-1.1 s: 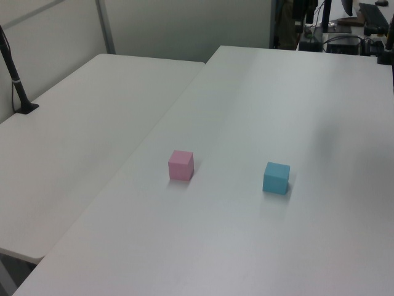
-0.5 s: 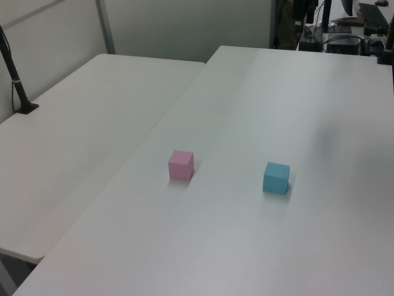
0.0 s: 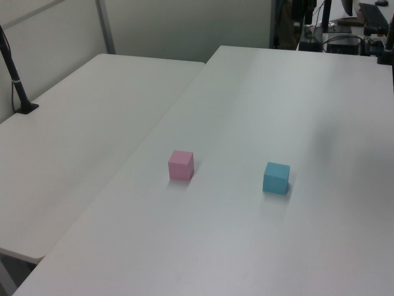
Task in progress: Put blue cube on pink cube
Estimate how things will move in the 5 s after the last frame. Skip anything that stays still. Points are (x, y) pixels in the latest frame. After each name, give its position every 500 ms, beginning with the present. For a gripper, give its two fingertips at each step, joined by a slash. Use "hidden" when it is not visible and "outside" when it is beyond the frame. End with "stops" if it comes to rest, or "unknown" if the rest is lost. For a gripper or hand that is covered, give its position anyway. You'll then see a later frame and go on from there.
blue cube: (276, 178) (276, 178) (276, 178) (276, 178) (276, 178) (276, 178) (277, 178) (278, 173) (283, 147) (294, 100) (259, 101)
gripper: (309, 25)/(299, 34) (304, 30)/(295, 40) (299, 42)/(291, 52) (295, 69)/(289, 82) (274, 121)/(263, 138) (267, 160)/(259, 180) (273, 166)/(266, 186) (278, 170)/(274, 185) (282, 143)/(278, 155) (296, 98)/(294, 109) (258, 94)/(254, 103)

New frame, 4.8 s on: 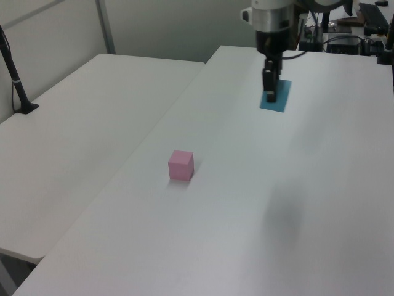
blue cube: (276, 95) (240, 108) (216, 117) (203, 124) (194, 135) (190, 137) (185, 144) (185, 148) (181, 151) stops
gripper: (278, 92)/(274, 103) (237, 102)/(232, 111) (217, 113)/(211, 121) (205, 118)/(199, 126) (195, 129)/(189, 138) (191, 132)/(185, 141) (186, 137)/(180, 147) (187, 142)/(180, 152) (190, 139)/(178, 155) (190, 123)/(176, 138) (237, 107)/(224, 123)

